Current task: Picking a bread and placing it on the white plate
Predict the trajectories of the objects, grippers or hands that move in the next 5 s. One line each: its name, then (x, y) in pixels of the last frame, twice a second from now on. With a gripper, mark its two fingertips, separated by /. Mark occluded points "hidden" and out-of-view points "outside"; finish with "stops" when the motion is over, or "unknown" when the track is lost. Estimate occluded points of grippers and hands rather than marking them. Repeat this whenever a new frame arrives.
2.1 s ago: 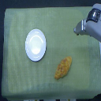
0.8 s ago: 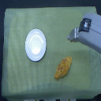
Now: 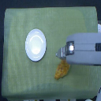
golden brown bread: (63, 68) (63, 68) (63, 68) (63, 68) (63, 67) (63, 66) (63, 65) (63, 64) (62, 62) (60, 53) (57, 44)
gray robot gripper: (60, 58)/(73, 58) (59, 63)/(72, 63) (59, 65)/(71, 66) (59, 66)/(70, 66) (59, 65)/(68, 66) (59, 65)/(68, 65) (60, 63)/(68, 64) (60, 62)/(68, 63) (59, 60)/(67, 61) (57, 50)/(65, 52) (54, 41)/(63, 43)

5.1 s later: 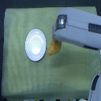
golden brown bread: (57, 42) (40, 32) (34, 37) (34, 40) (34, 44) (35, 45) stops
gray robot gripper: (53, 39)/(62, 41) (36, 30)/(45, 31) (30, 35)/(39, 37) (30, 39)/(39, 40) (29, 41)/(40, 42) (29, 40)/(42, 42) (31, 38)/(45, 40) (36, 33)/(50, 36) (43, 35)/(58, 38) (56, 40)/(71, 42) (70, 42)/(86, 44)

